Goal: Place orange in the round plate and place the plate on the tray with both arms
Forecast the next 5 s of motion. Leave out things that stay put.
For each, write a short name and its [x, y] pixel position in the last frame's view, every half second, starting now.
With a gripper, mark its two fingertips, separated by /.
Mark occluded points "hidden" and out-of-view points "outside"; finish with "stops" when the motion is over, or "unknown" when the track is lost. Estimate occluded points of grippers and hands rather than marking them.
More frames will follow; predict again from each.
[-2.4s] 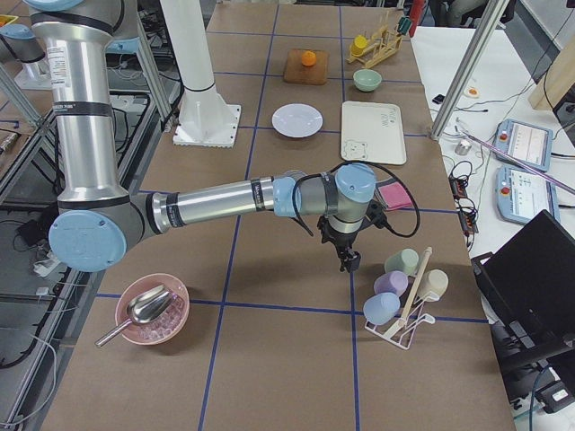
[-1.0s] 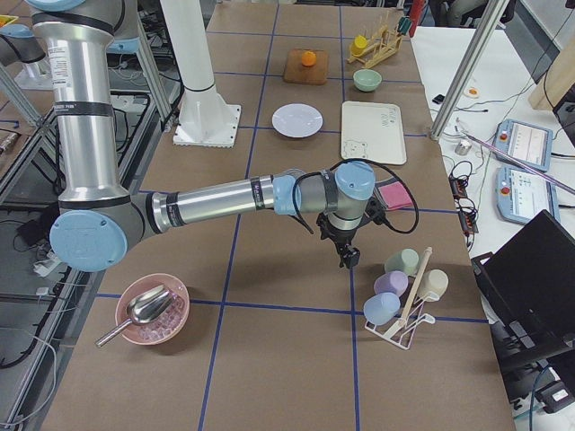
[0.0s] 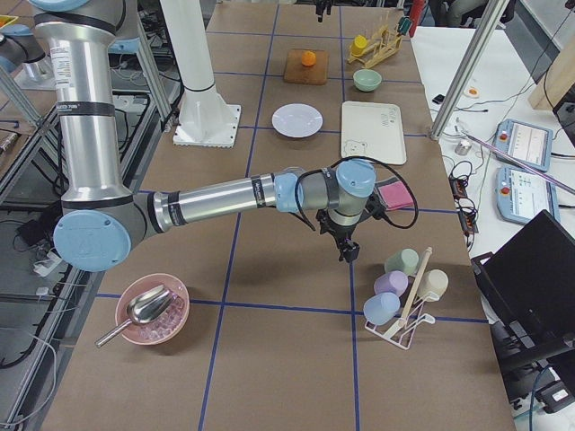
orange: [308, 58] [308, 58] [308, 58] [308, 58] [309, 60] [311, 64] [305, 90] [302, 102] [300, 110] [297, 118] [299, 119]
robot's left gripper: [327, 16]/[319, 23] [320, 37]/[314, 44] [316, 49]/[309, 57] [312, 55]/[305, 63] [310, 57]/[304, 65] [310, 63]/[306, 68] [306, 87]/[304, 93] [296, 111]/[294, 119] [295, 115]/[292, 123] [298, 116]/[295, 125] [300, 115]/[297, 126]
robot's right gripper: [324, 234]/[341, 258] [322, 232]/[340, 256] [321, 234]/[339, 258] [320, 236]/[338, 260] [320, 233]/[337, 258] [322, 226]/[339, 250] [328, 213]/[344, 237] [331, 201]/[346, 224] [330, 198]/[344, 221] [328, 198]/[342, 220] [326, 196]/[340, 218]

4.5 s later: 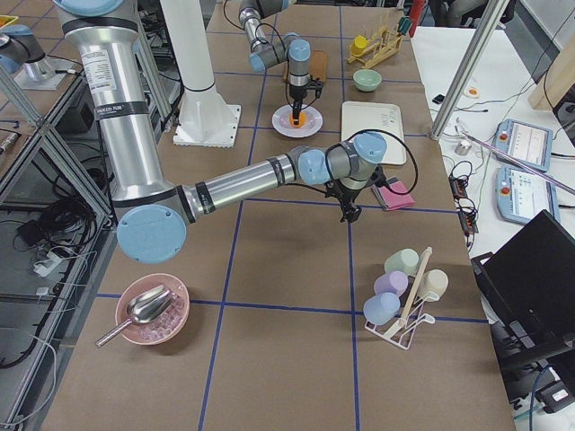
robot's left gripper: [298, 116]/[295, 125] [300, 115]/[297, 126] [310, 106]/[308, 116] [326, 90]/[325, 101] [337, 78]/[335, 89] [341, 67]/[339, 77] stops
robot's right gripper: [328, 198]/[342, 220] [326, 196]/[340, 218] [331, 181]/[338, 204] [323, 155]/[321, 176] [308, 134]/[301, 155] [291, 123]/[285, 143] [296, 114]/[289, 133] [300, 115]/[293, 133] [299, 120]/[292, 138] [296, 125]/[290, 142] [297, 126]/[291, 140]

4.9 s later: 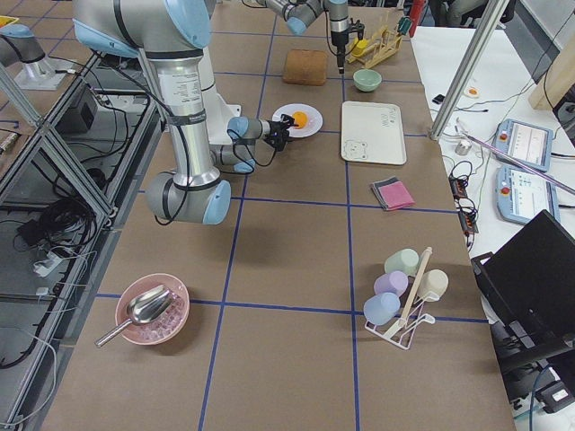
orange: [299, 119] [305, 115] [312, 111] [353, 114] [370, 119] [380, 124] stops
round white plate: [297, 120] [301, 115] [305, 110] [346, 112] [362, 118] [373, 123] stops
robot's left gripper: [342, 65]/[341, 75] [342, 65]/[341, 75] [342, 64]/[341, 74] [342, 58]/[340, 67] [337, 52]/[335, 61] [336, 52]/[334, 60] [336, 52]/[335, 60] [339, 43]/[333, 52] [340, 28]/[330, 38] [340, 11]/[329, 18] outside/[326, 5]
robot's right gripper: [297, 125]/[291, 141] [296, 130]/[295, 132] [301, 120]/[301, 121] [337, 122]/[336, 123] [361, 129]/[361, 130] [365, 128]/[364, 130] [355, 122]/[345, 138] [336, 131]/[330, 152] [351, 164]/[356, 187] [352, 211]/[366, 233] [332, 246]/[351, 270]

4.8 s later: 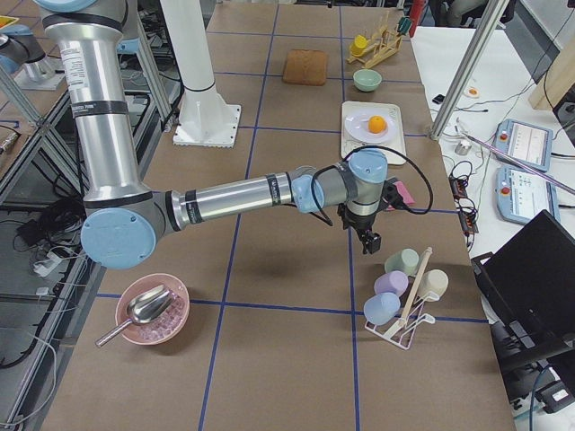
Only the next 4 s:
robot's left gripper: [338, 2]/[329, 9] outside outside outside outside outside outside outside outside
robot's right gripper: [346, 230]/[364, 252] [309, 259]/[326, 285] [302, 259]/[319, 286] [306, 250]/[323, 276] [306, 252]/[323, 277] [308, 250]/[326, 274] [316, 242]/[334, 265] [311, 243]/[329, 267] [310, 244]/[328, 268]

